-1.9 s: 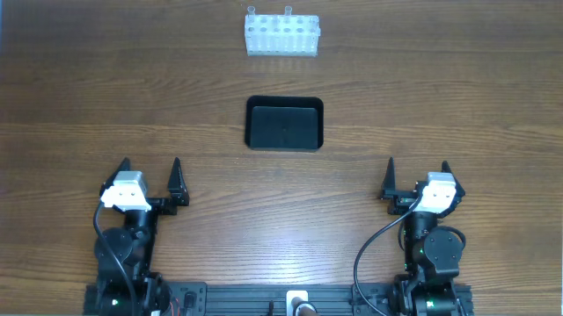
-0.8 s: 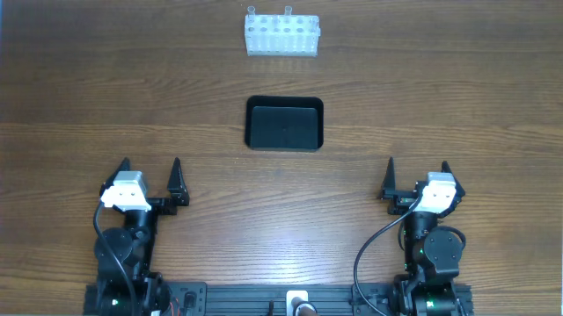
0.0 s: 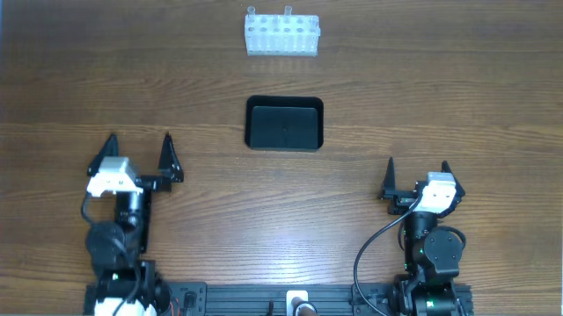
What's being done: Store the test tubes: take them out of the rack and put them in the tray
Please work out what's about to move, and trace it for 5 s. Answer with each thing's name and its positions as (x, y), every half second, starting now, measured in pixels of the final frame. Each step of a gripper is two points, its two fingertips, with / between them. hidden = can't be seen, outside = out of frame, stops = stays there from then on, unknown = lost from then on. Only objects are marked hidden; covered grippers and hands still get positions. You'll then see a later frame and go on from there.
robot's left gripper: (116, 132)/(167, 132) (148, 54)/(196, 57) (192, 13)/(236, 16) (219, 0)/(260, 4) (230, 7)/(268, 11) (233, 6)/(264, 9) (242, 8)/(264, 11) (248, 8)/(258, 10) (250, 7)/(256, 8) (251, 7)/(255, 8) outside

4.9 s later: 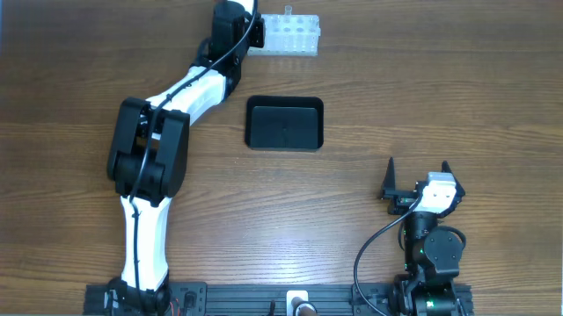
clear test tube: hidden hidden (264, 96) (261, 104) (258, 114) (257, 119) (257, 122) stops
robot's left gripper: (250, 3)/(255, 4) outside (254, 55)/(259, 55) (257, 80)/(262, 80) (260, 92)/(264, 93) (258, 98)/(263, 98) (256, 99)/(264, 100) (256, 92)/(269, 94) (236, 13)/(282, 12) (251, 17)/(291, 21) (259, 12)/(293, 15)

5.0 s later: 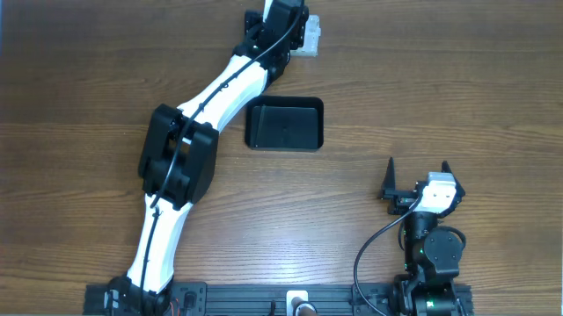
clear test tube: hidden hidden hidden hidden hidden hidden hidden (271, 103) (281, 108) (275, 124) (278, 126)
robot's left gripper: (259, 12)/(293, 15) (267, 13)/(288, 15) (272, 14)/(285, 15) (276, 15)/(281, 15) (276, 15)/(281, 15) outside (263, 53)/(268, 52) (270, 84)/(274, 83) (281, 92)/(286, 93) (277, 101)/(282, 102) (275, 104)/(279, 105)

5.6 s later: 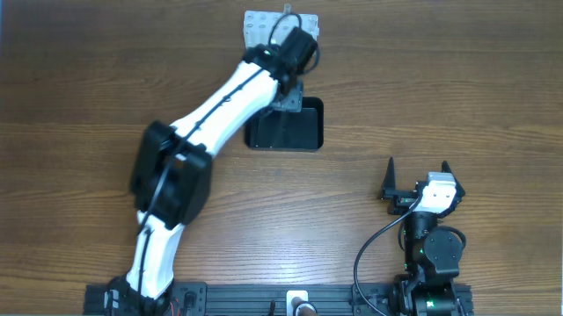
robot's left gripper: (261, 95)/(290, 98) outside (111, 74)/(167, 76) (117, 143)/(169, 144) (127, 158)/(175, 159) stops
robot's right gripper: (394, 159)/(442, 163) (394, 159)/(443, 163) (394, 159)/(442, 163) (394, 159)/(443, 163) (394, 159)/(442, 163) (394, 159)/(442, 163) (394, 159)/(443, 163) (395, 157)/(444, 161) (389, 107)/(439, 108) (285, 63)/(328, 52) (258, 33)/(299, 27)

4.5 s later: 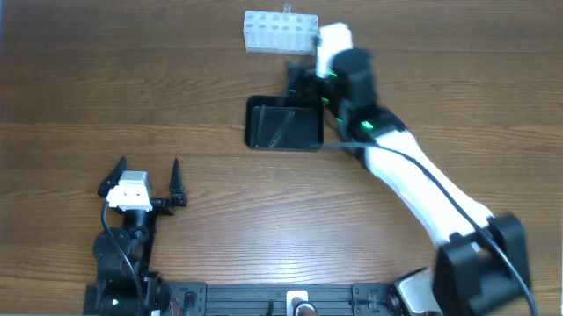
clear test tube: (287, 24) hidden hidden hidden hidden hidden hidden hidden hidden (312, 114) (305, 111)
robot's right gripper: (285, 63)/(328, 52) (258, 33)/(299, 27) (257, 17)/(297, 15) (264, 12)/(298, 11) (273, 14)/(292, 13) (279, 13)/(290, 13) (285, 12)/(288, 12) (287, 5)/(288, 5) outside (314, 90)/(315, 90) (307, 92)/(308, 92)

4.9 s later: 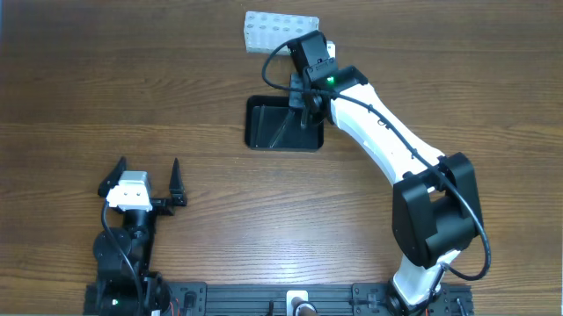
clear test tube: (306, 110) (300, 116) (300, 122) (294, 126) (296, 130) (301, 133) stops
robot's right gripper: (307, 91)/(308, 91) (302, 97)/(303, 97) (301, 103)/(303, 103) (296, 104)/(301, 105) (284, 108)/(306, 111) (276, 75)/(313, 75) outside/(342, 0) (295, 17)/(336, 16) (300, 19)/(334, 19) (303, 20)/(326, 19) (306, 20)/(322, 20)

